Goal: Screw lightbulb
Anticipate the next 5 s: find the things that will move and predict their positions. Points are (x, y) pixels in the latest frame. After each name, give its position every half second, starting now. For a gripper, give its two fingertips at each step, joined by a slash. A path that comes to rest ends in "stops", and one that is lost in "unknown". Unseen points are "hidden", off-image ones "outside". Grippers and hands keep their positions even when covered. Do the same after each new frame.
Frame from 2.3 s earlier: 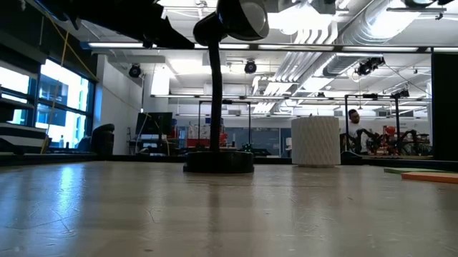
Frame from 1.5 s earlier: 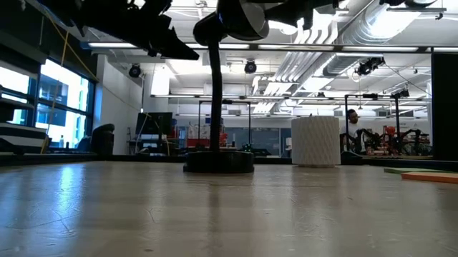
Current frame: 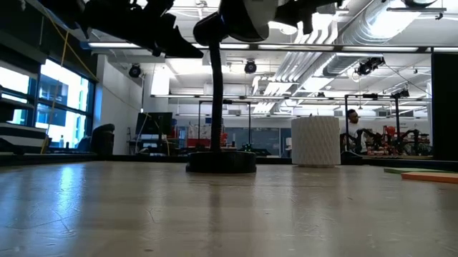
white light bulb: (260, 8) hidden (256, 13) (256, 12) (255, 11) (254, 11) (253, 12) stops
robot's left gripper: (201, 55)/(201, 55) (207, 34)/(207, 34) outside outside outside outside outside outside outside outside outside
robot's right gripper: outside/(260, 14) outside outside outside outside outside outside outside outside outside outside

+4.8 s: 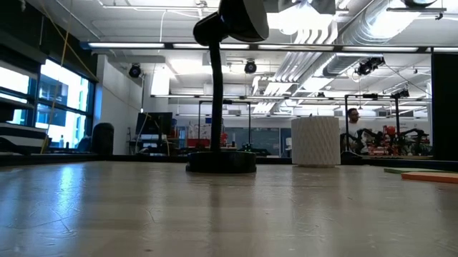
robot's left gripper: outside outside outside (176, 5)/(183, 1) (191, 38)/(197, 36) (198, 50)/(204, 47) (208, 54)/(209, 49) (220, 53)/(220, 48) (224, 48)/(224, 42) (226, 43)/(226, 38) (227, 40)/(227, 38)
robot's right gripper: outside outside outside outside outside outside outside (236, 20)/(247, 13) (238, 18)/(250, 10) (235, 13)/(251, 12) (232, 8)/(250, 17)

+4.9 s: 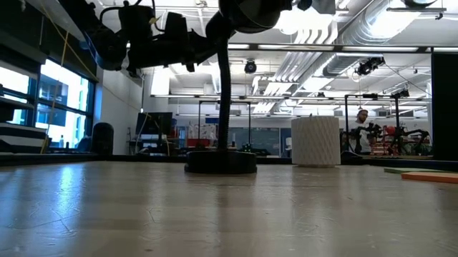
black gooseneck desk lamp: (229, 84) (213, 83) (209, 83) (206, 82) (208, 81) (220, 81) (222, 82) stops
white light bulb: (256, 6) (251, 9) (243, 8) (238, 5) (238, 3) (243, 3) (247, 5) (250, 8) stops
robot's left gripper: (226, 42)/(226, 39) (231, 39)/(231, 39) (222, 47)/(222, 47) (222, 50)/(222, 50) (222, 49)/(222, 49) (223, 51)/(223, 51) (223, 52)/(223, 52) (224, 54)/(224, 54) (220, 72)/(220, 72) (219, 83)/(219, 83) (201, 71)/(201, 71)
robot's right gripper: (233, 9)/(251, 16) (227, 3)/(244, 20) outside/(234, 23) outside/(225, 19) outside/(226, 17) outside/(237, 14) outside/(250, 9) outside/(256, 12) outside (267, 8)/outside outside

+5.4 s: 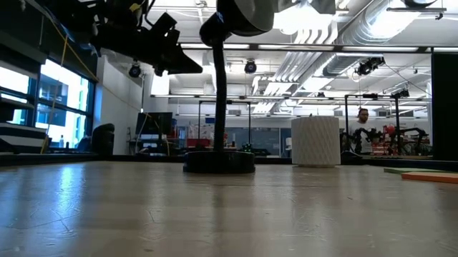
white light bulb: (253, 9) (253, 9) (253, 9) (253, 9) (263, 9) stops
robot's left gripper: (201, 70)/(201, 70) (203, 65)/(203, 65) (201, 49)/(201, 49) (205, 45)/(205, 45) (210, 32)/(210, 32) (210, 38)/(210, 38) (210, 39)/(210, 39) (210, 43)/(210, 43) (210, 43)/(210, 43) (210, 44)/(210, 44) (212, 48)/(212, 48)
robot's right gripper: outside (252, 15)/outside (247, 18)/outside (243, 19)/outside (242, 16)/outside (237, 5)/(250, 3) outside/(250, 4) outside/(252, 7) outside (252, 3)/outside (262, 28)/outside

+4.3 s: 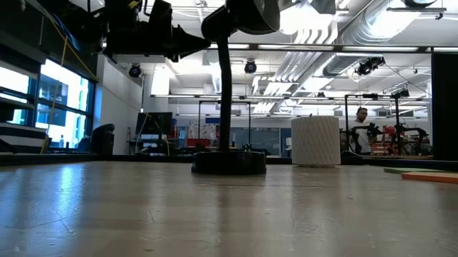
robot's left gripper: (210, 44)/(210, 44) (209, 47)/(209, 47) (221, 63)/(221, 63) (218, 50)/(218, 50) (221, 42)/(221, 42) (222, 42)/(222, 42) (222, 43)/(222, 43) stops
robot's right gripper: outside (260, 16)/outside (258, 25)/outside (253, 22)/outside (246, 18)/outside (240, 10)/(250, 1) outside/(252, 7) outside (254, 20)/outside (248, 22)/outside (239, 9)/(247, 0)

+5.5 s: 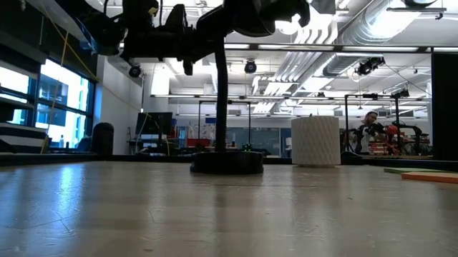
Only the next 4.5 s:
robot's left gripper: (222, 45)/(222, 45) (222, 46)/(222, 46) (222, 46)/(222, 46) (222, 46)/(222, 46) (222, 46)/(222, 46) (222, 46)/(222, 46) (222, 49)/(222, 49) (207, 45)/(207, 45) (205, 36)/(205, 36) (213, 42)/(213, 42)
robot's right gripper: outside/(252, 15) (239, 6)/(256, 10) (254, 19)/outside (247, 24)/outside (238, 2)/outside outside outside outside (303, 10)/(308, 17) (273, 28)/(284, 41)

